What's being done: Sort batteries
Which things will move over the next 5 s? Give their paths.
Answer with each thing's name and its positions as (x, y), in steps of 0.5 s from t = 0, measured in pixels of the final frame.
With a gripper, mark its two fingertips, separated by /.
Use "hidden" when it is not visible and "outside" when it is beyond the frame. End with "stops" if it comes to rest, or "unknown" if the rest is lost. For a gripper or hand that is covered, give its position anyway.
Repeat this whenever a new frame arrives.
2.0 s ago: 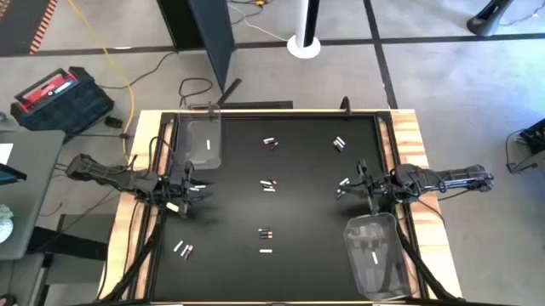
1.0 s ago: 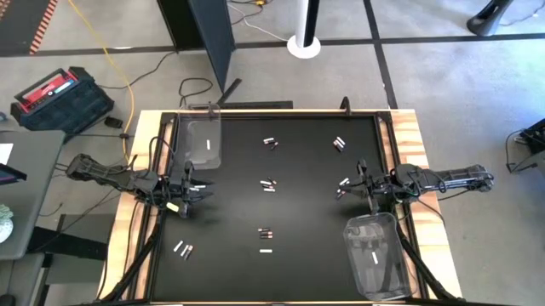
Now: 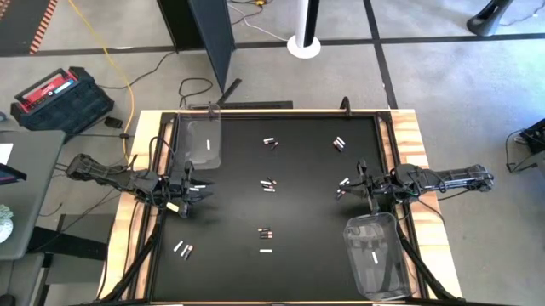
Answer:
left gripper: (214, 194)/(214, 183) (214, 192)/(214, 182) (211, 182)/(211, 179) (203, 171)/(203, 169) (194, 157)/(194, 154) (191, 143)/(190, 140) (192, 133)/(190, 130) (192, 137)/(190, 133) (193, 141)/(190, 137) (192, 144)/(189, 140) (189, 147)/(187, 142)

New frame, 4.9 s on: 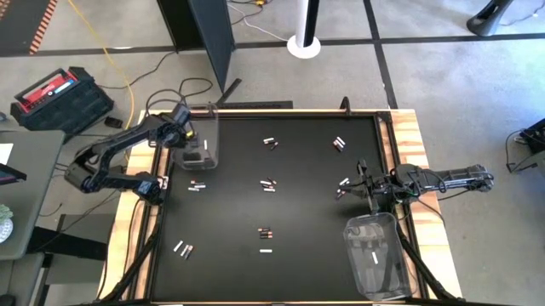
clear plastic container: (196, 138) (202, 136) (215, 139) (226, 142) (232, 143) stops
white battery: (205, 144) (209, 144) (221, 146) (233, 150) (240, 150) stops
left gripper: (189, 147)/(186, 143) (191, 144)/(189, 140) (202, 146)/(200, 143) (214, 151)/(213, 146) (221, 151)/(221, 147) (222, 151)/(221, 146) (222, 148)/(221, 144) (209, 144)/(209, 139) (199, 156)/(199, 151) (197, 177)/(197, 171) (195, 185)/(197, 176)

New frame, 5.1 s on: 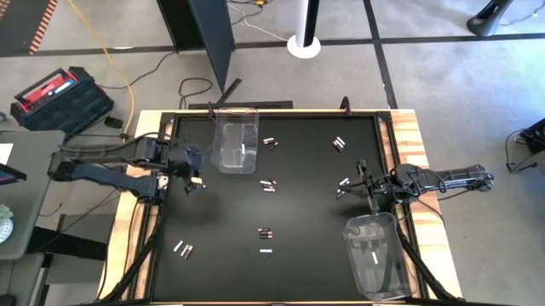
left gripper: (195, 185)/(197, 176) (194, 186)/(197, 176) (194, 186)/(197, 176) (192, 187)/(196, 176) (190, 188)/(193, 177) (195, 187)/(198, 176) (198, 187)/(199, 176) (197, 187)/(198, 176) (198, 185)/(199, 174) (204, 198)/(206, 186) (205, 223)/(210, 211)

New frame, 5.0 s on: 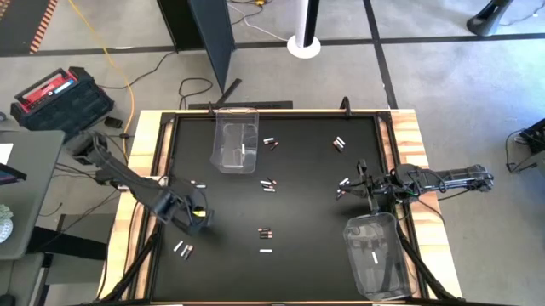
left gripper: (205, 223)/(210, 211) (207, 226)/(213, 214) (207, 230)/(213, 218) (221, 243)/(228, 231) (244, 262)/(251, 250) (257, 249)/(265, 235) (258, 242)/(265, 227) stops

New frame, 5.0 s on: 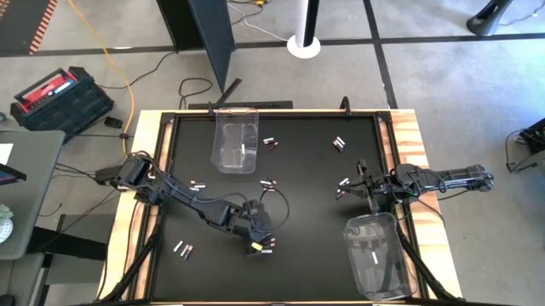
left gripper: (259, 243)/(266, 229) (259, 241)/(265, 228) (259, 238)/(265, 227) (261, 237)/(265, 228) (261, 238)/(264, 231) (261, 237)/(264, 232) (264, 235)/(266, 229) (266, 232)/(267, 227) (256, 186)/(257, 181) (251, 169)/(251, 164) (246, 160)/(246, 155)

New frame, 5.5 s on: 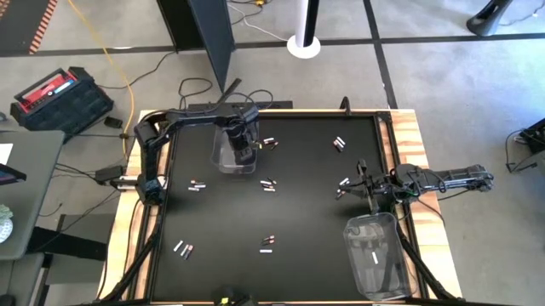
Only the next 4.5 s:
left gripper: (242, 150)/(241, 145) (242, 151)/(240, 142) (239, 150)/(236, 139) (227, 158)/(226, 146) (242, 203)/(244, 190) (253, 240)/(259, 227) (251, 245)/(258, 233) (249, 252)/(256, 239) (254, 253)/(261, 241) (254, 253)/(261, 241)

